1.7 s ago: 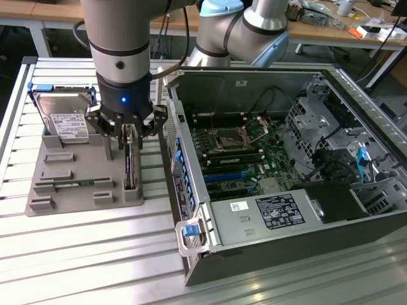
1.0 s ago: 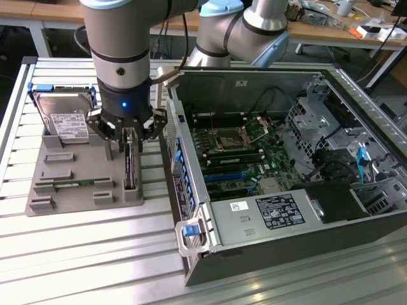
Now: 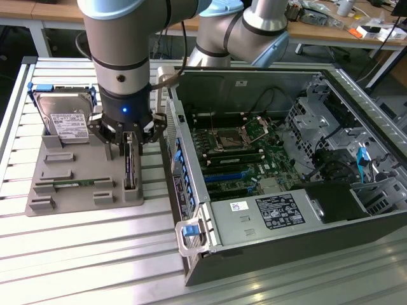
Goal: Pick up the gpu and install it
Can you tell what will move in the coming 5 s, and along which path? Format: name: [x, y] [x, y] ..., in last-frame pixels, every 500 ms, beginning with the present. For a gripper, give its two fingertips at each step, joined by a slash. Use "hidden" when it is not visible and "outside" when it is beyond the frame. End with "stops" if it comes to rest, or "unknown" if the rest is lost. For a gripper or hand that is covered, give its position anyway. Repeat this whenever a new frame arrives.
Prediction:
gripper: [140, 154]/[123, 155] [140, 156]/[123, 157] [140, 158]/[124, 159] [140, 160]/[124, 160] [140, 161]/[124, 162] [140, 163]/[124, 163] [140, 163]/[124, 164] [140, 159]/[124, 160] [139, 155]/[122, 156] stops

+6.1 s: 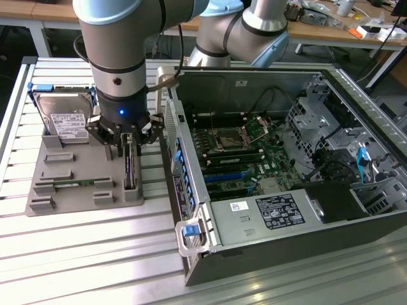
graphics card: [130, 159] [130, 159] [130, 159] [130, 159] [130, 158] [129, 155] [129, 151] [129, 148] [128, 145] [128, 142] [128, 139]
gripper: [138, 155]/[122, 155] [135, 155]/[125, 155] [134, 155]/[126, 155] [134, 154]/[126, 155] [134, 150]/[125, 151] [134, 148]/[125, 148] [134, 145]/[125, 145] [134, 142]/[124, 142] [133, 139]/[124, 139] [133, 136]/[124, 137] [133, 133]/[124, 133]

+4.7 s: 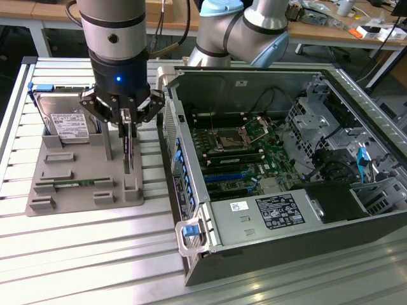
graphics card: [128, 141] [127, 138] [127, 135] [127, 133] [127, 129] [127, 126] [126, 122] [126, 118] [126, 115] [126, 112] [125, 107]
gripper: [133, 135]/[124, 135] [133, 131]/[124, 132] [133, 128]/[123, 128] [133, 126]/[123, 126] [133, 123]/[123, 124] [133, 121]/[123, 122] [132, 117]/[122, 117] [132, 114]/[122, 114] [132, 110]/[122, 110] [132, 107]/[121, 107] [132, 102]/[121, 102]

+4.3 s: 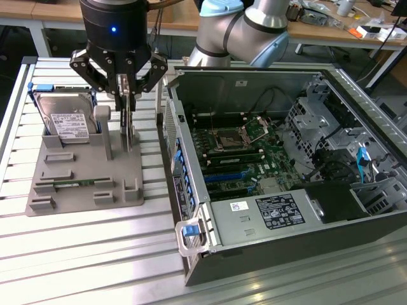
graphics card: [126, 114] [126, 109] [125, 104] [125, 99] [125, 95] [124, 92] [124, 88] [123, 85] [123, 82] [122, 77] [124, 74]
gripper: [132, 108]/[121, 108] [132, 104]/[121, 104] [131, 99]/[121, 99] [131, 93]/[120, 93] [131, 89]/[120, 89] [131, 86]/[119, 86] [131, 83]/[119, 83] [131, 80]/[119, 80] [130, 77]/[119, 76] [130, 71]/[118, 71] [130, 71]/[118, 70]

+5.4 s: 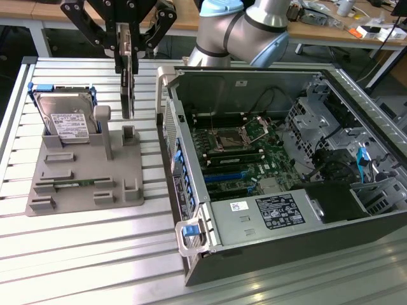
graphics card: [127, 74] [134, 74] [139, 74] [145, 74] [151, 74] [156, 74] [162, 74] [167, 74] [172, 74] [178, 75] [184, 75]
gripper: [135, 71]/[123, 70] [141, 71]/[130, 70] [148, 71]/[136, 70] [153, 71]/[142, 70] [159, 71]/[147, 70] [163, 71]/[152, 70] [168, 71]/[157, 70] [173, 71]/[162, 70] [178, 71]/[167, 71] [183, 71]/[173, 71] [191, 71]/[180, 71]

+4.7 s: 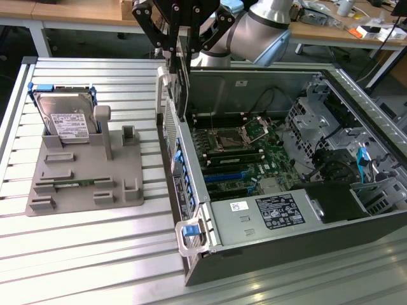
graphics card: [181, 75] [187, 75] [193, 76] [198, 76] [203, 76] [209, 78] [217, 79] [224, 82] [229, 86] [231, 90] [233, 93]
gripper: [185, 71]/[175, 71] [192, 71]/[181, 71] [199, 71]/[188, 71] [204, 71]/[193, 71] [208, 71]/[198, 71] [214, 71]/[204, 71] [222, 73]/[212, 72] [230, 75]/[220, 75] [234, 78]/[224, 78] [237, 82]/[227, 82] [238, 88]/[229, 88]

